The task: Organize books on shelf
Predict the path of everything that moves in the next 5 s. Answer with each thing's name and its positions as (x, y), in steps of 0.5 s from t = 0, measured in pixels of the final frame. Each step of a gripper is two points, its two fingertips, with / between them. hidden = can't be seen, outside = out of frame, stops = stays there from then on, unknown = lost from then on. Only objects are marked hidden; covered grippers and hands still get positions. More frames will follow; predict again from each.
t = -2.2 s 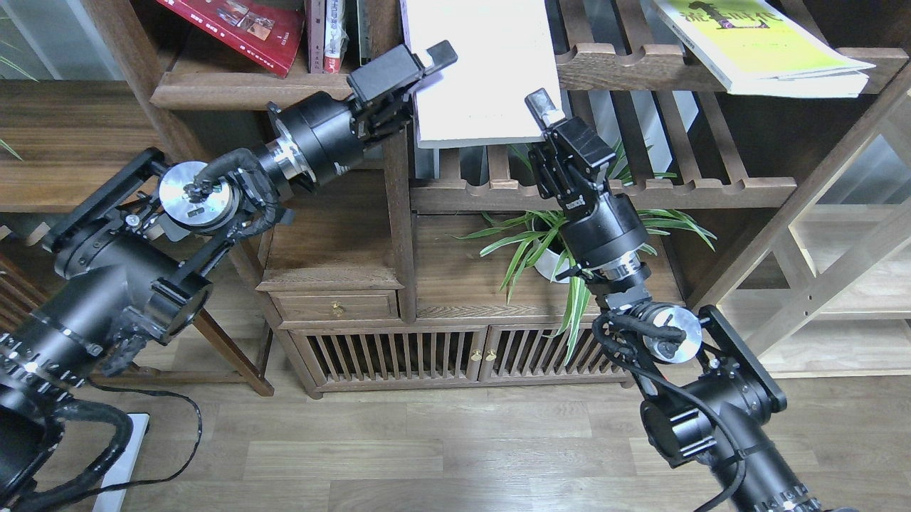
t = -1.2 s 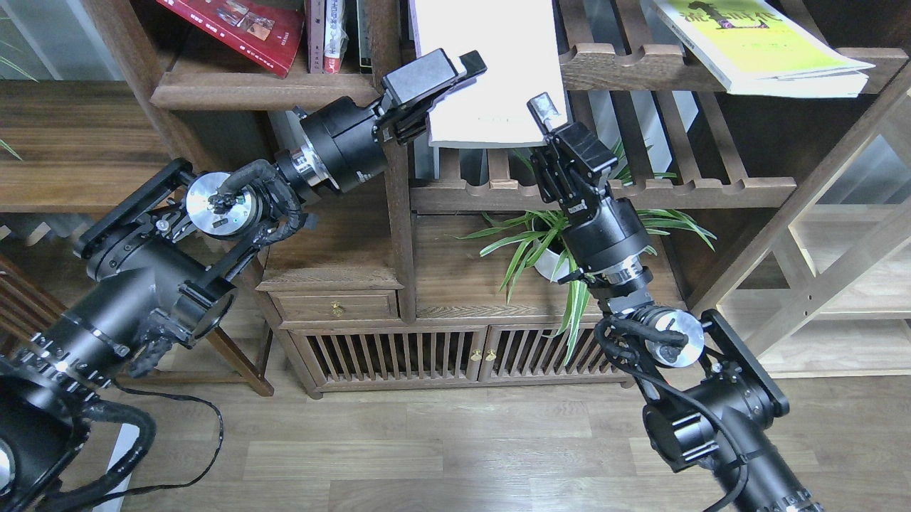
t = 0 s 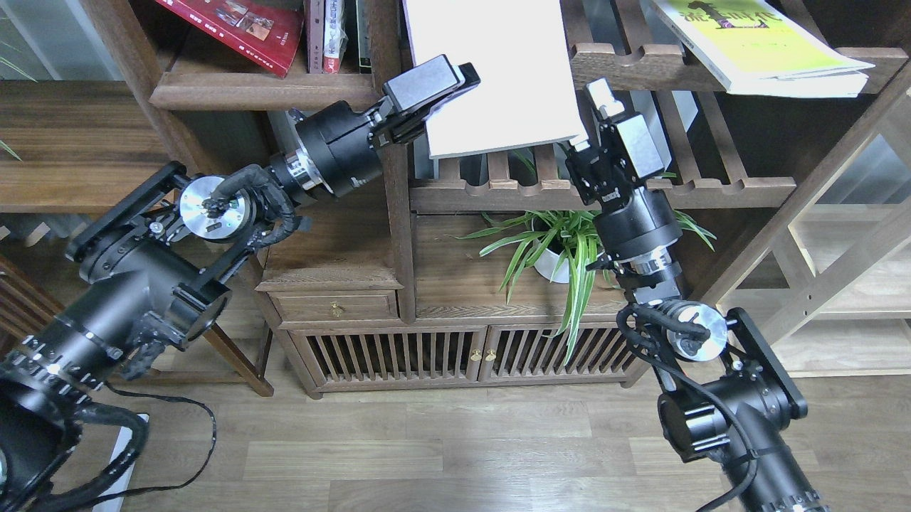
white book: (492, 64) (410, 56) (293, 28) (196, 14) (122, 11) (149, 3) (154, 6) (163, 1) hidden hidden hidden
robot's left gripper: (494, 75)/(494, 76) (411, 86)/(411, 86) (301, 14)/(301, 14) outside outside outside outside outside outside outside outside
robot's right gripper: (606, 87)/(539, 113) (632, 122)/(568, 142) (613, 148)/(552, 169) (585, 165)/(528, 189) (578, 177)/(522, 203) (566, 186)/(512, 213) (557, 198)/(504, 227) (595, 219)/(544, 250) (631, 221)/(580, 252) (650, 214)/(597, 242) (664, 211)/(610, 238)

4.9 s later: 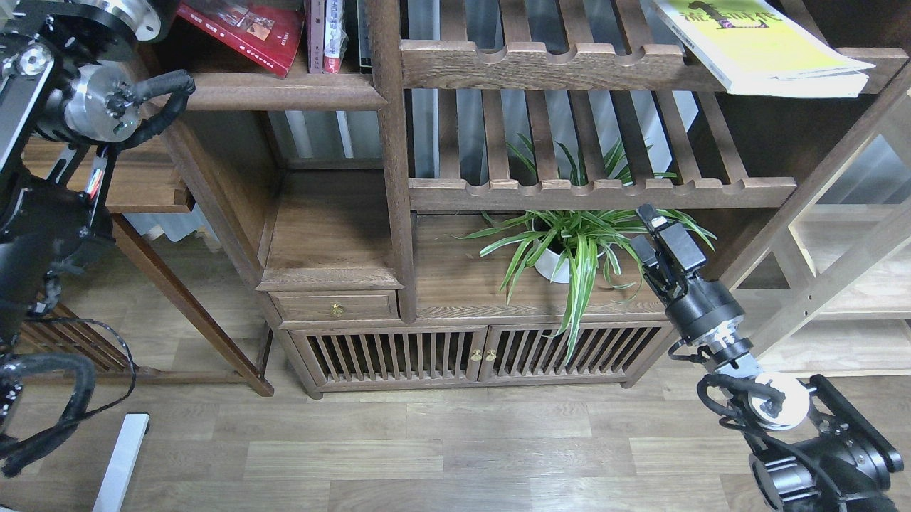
white book: hidden hidden hidden hidden (274, 12) (280, 15) (283, 20) (257, 21) (249, 21) stops
robot's right gripper: (664, 211)/(609, 238) (670, 210)/(615, 237) (674, 208)/(619, 235) (672, 209)/(617, 236) (674, 208)/(618, 234) (675, 207)/(619, 234) (681, 205)/(625, 233) (688, 202)/(631, 230) (685, 200)/(628, 228) (696, 165)/(635, 190) (775, 119)/(703, 134)

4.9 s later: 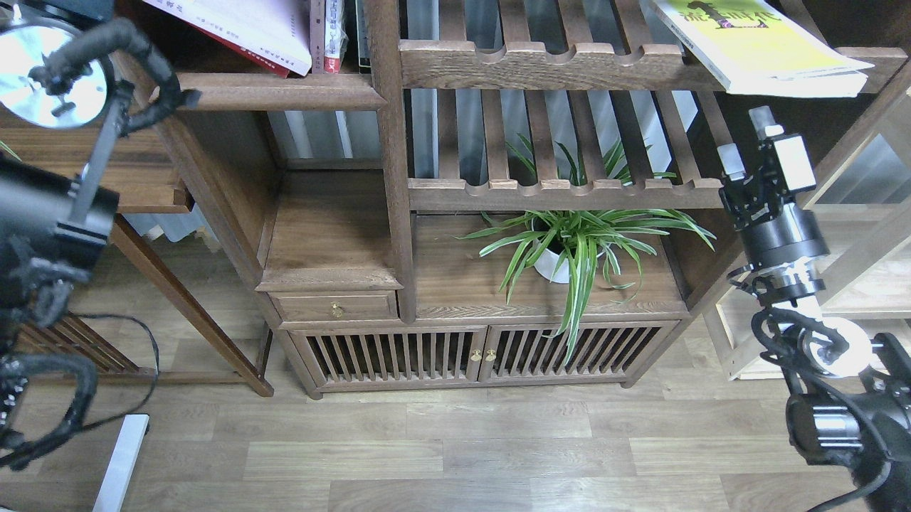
robot's left gripper: outside outside outside (481, 23)/(550, 114) (490, 57)/(551, 144) (490, 73)/(549, 157) (484, 82)/(544, 164) (483, 82)/(543, 164) (479, 79)/(540, 160) (477, 76)/(538, 158) (470, 68)/(533, 150)
robot's right gripper: (769, 122)/(698, 138) (788, 104)/(714, 122) (804, 82)/(727, 104) (822, 87)/(746, 110) (817, 70)/(748, 91) (822, 61)/(754, 82) (810, 59)/(754, 77) (803, 55)/(751, 75) (777, 51)/(750, 63) (770, 36)/(767, 37) (816, 6)/(813, 6)

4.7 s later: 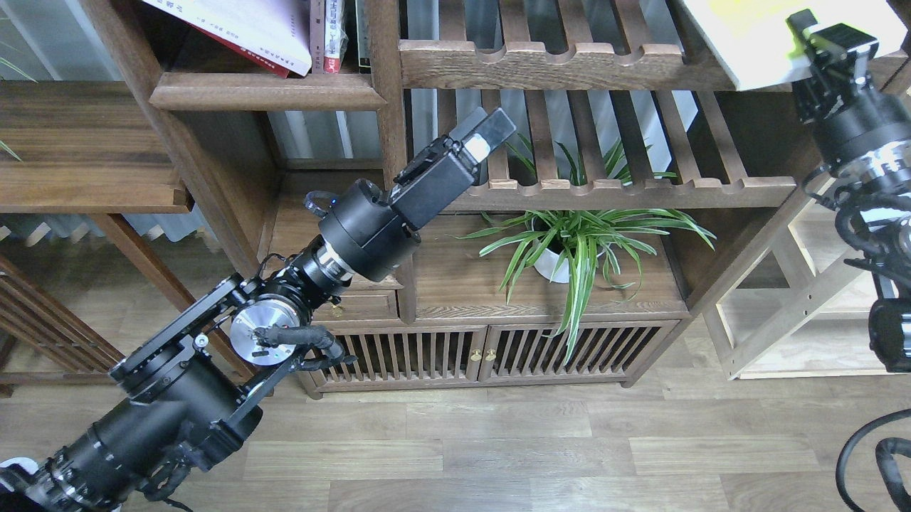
yellow-green book: (783, 20) (740, 27) (698, 33) (659, 38) (615, 43) (572, 48) (550, 50) (530, 54) stops
robot's left gripper: (478, 73)/(539, 155) (460, 47)/(526, 129) (459, 51)/(520, 133) (429, 33)/(494, 104) (433, 28)/(495, 92) (446, 14)/(506, 80) (453, 20)/(507, 87) (479, 15)/(532, 89) (495, 9)/(534, 64) (531, 34)/(539, 47) (534, 43)/(535, 45)
robot's right gripper: (793, 24)/(790, 25) outside (710, 36)/(707, 37) (667, 49)/(664, 50) (628, 45)/(625, 47) (579, 62)/(576, 63) (563, 64)/(560, 65) (556, 68)/(553, 70) (522, 75)/(519, 77) (523, 74)/(518, 78) (547, 65)/(512, 88)

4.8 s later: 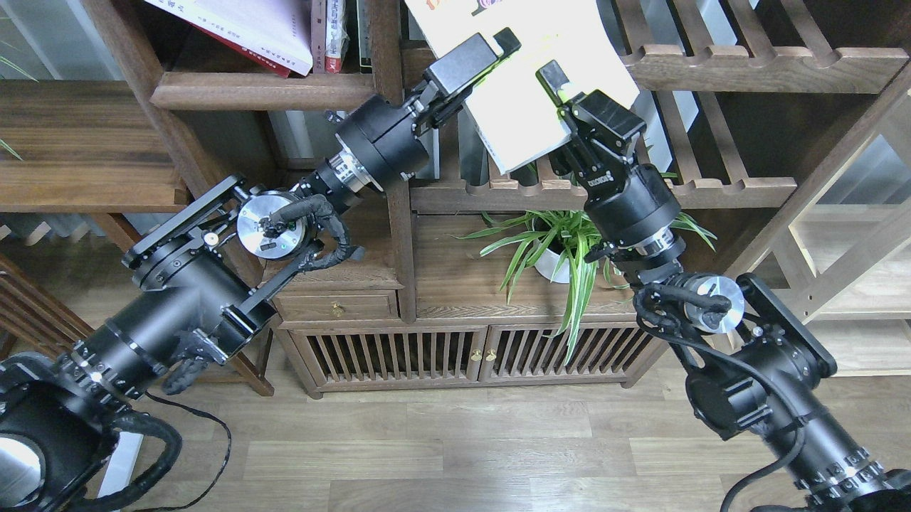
yellow-green book: (524, 53) (524, 53) (524, 53) (525, 55) (532, 54) (516, 62) (440, 58) (365, 55) (206, 35) (148, 29) (126, 13)
robot's left gripper: (534, 41)/(536, 44) (532, 42)/(534, 44) (532, 42)/(533, 44) (534, 41)/(535, 43) (537, 46)/(539, 48) (565, 62)/(567, 66) (467, 94)/(468, 97) (399, 57)/(399, 59) outside outside outside
robot's right gripper: (528, 71)/(518, 77) (580, 48)/(518, 88) (566, 45)/(540, 61) (569, 52)/(532, 75) (595, 46)/(535, 82) (616, 55)/(557, 88) (624, 61)/(566, 91) (643, 95)/(590, 127) (641, 106)/(590, 138) (633, 111)/(583, 143) (626, 116)/(577, 149)

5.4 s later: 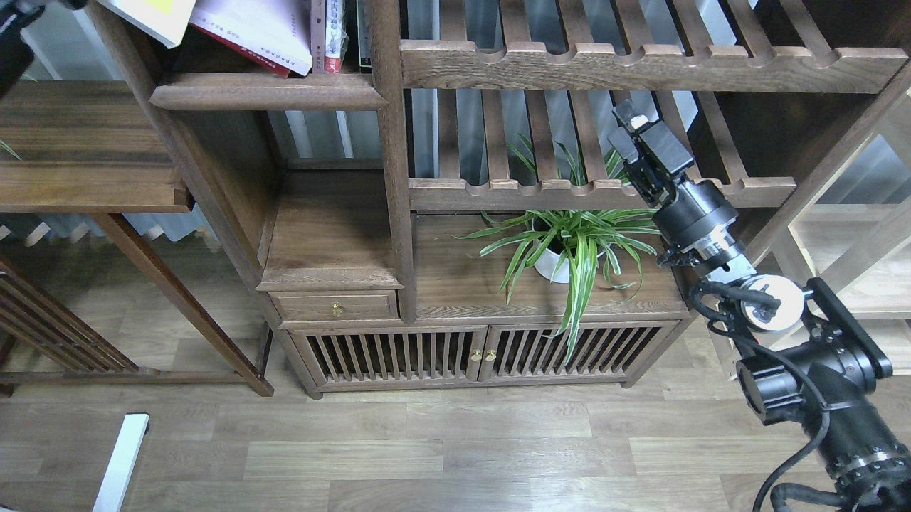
yellow-green book: (148, 6) (195, 3) (214, 3) (241, 2) (262, 3) (273, 3) (286, 10) (294, 13) (296, 13) (289, 13) (276, 13)
robot's right gripper: (642, 102)/(591, 135) (680, 86)/(626, 119) (701, 79)/(644, 110) (714, 76)/(656, 106) (719, 73)/(660, 103) stops

